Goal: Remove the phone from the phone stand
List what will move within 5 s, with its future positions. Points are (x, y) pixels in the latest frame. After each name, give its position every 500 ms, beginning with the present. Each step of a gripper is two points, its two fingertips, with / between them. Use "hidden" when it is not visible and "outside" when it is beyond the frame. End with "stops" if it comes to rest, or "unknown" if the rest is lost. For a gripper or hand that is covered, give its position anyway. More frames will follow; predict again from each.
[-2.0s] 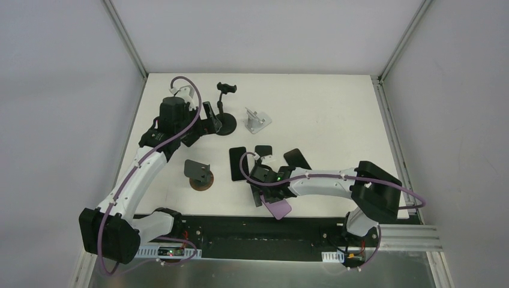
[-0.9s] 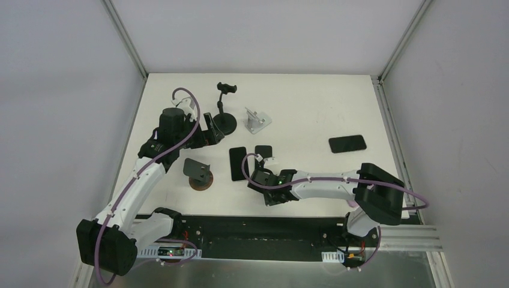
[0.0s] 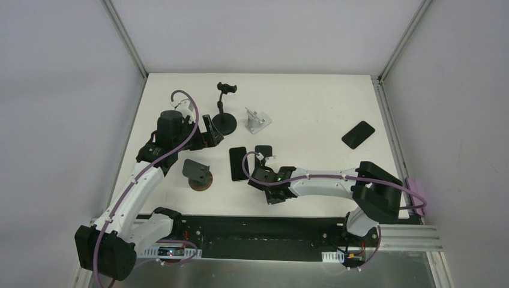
robot's left gripper: (203, 139)/(223, 136) (203, 139)/(223, 136) (202, 139)/(222, 136) (207, 141)/(227, 138) (204, 138)/(224, 135) (162, 146)/(187, 142) (164, 144)/(187, 141) (162, 143)/(184, 138) stops
robot's right gripper: (275, 199)/(275, 199) (275, 198)/(275, 198) (286, 180)/(291, 181) (322, 150)/(337, 159) (344, 145)/(360, 159) (338, 144)/(355, 159) (335, 150)/(354, 165) (344, 135)/(362, 152) (354, 119)/(370, 135) (350, 125)/(366, 139) (350, 129)/(365, 143)

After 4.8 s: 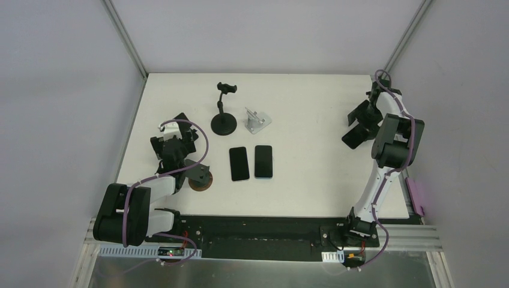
robot's right gripper: (351, 126)/(366, 140) (350, 128)/(365, 141) (347, 126)/(363, 138) (347, 130)/(363, 143) (350, 133)/(363, 144) (339, 133)/(349, 140) (351, 128)/(366, 142) (349, 133)/(365, 147) (350, 135)/(363, 145) (344, 135)/(359, 144) (334, 126)/(352, 137)

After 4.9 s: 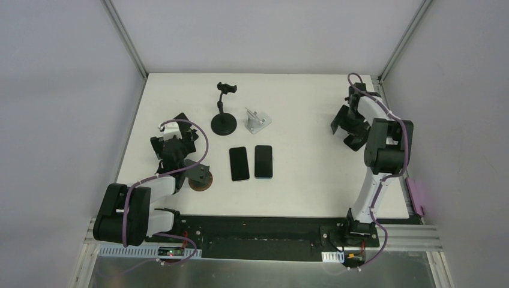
robot's right gripper: (336, 133)/(352, 142) (321, 105)/(341, 119) (318, 113)/(339, 126) (333, 117)/(352, 131) (347, 116)/(367, 131) (360, 119)/(379, 132) (360, 122)/(377, 134) (360, 124)/(378, 135) (359, 127)/(376, 138) (361, 127)/(375, 136) (360, 126)/(374, 134)

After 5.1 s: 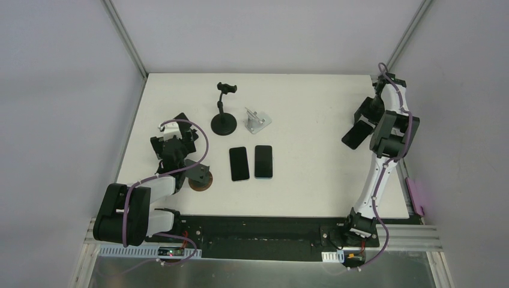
black phone: (357, 134) (327, 139) (302, 156) (292, 169) (288, 166) stops
robot's right gripper: (357, 125)/(370, 133) (320, 123)/(335, 127) (297, 143)/(313, 145) (285, 156)/(301, 158) (279, 149)/(296, 151) (320, 131)/(338, 133) (365, 166)/(385, 168) (381, 178)/(401, 181) (395, 181)/(416, 185) (405, 186)/(425, 188) (409, 191)/(418, 191)

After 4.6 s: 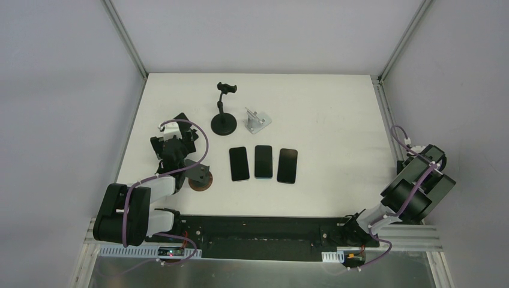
phone with purple case: hidden hidden hidden hidden hidden (355, 161) (336, 163) (314, 167) (307, 165) stops
robot's right gripper: (405, 187)/(424, 188) (409, 191)/(416, 191) (409, 191)/(414, 190) (420, 187)/(421, 187) (423, 166)/(423, 166) (372, 149)/(372, 149) (336, 154)/(336, 154) (319, 159)/(319, 159) (313, 159)/(313, 159) (309, 157)/(318, 161) (312, 151)/(321, 155)

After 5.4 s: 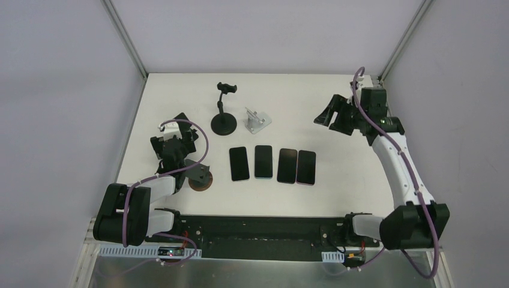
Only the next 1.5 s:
robot's right gripper: (315, 121)/(329, 126) (308, 119)/(324, 128) (292, 114)/(311, 123) (300, 120)/(321, 130)

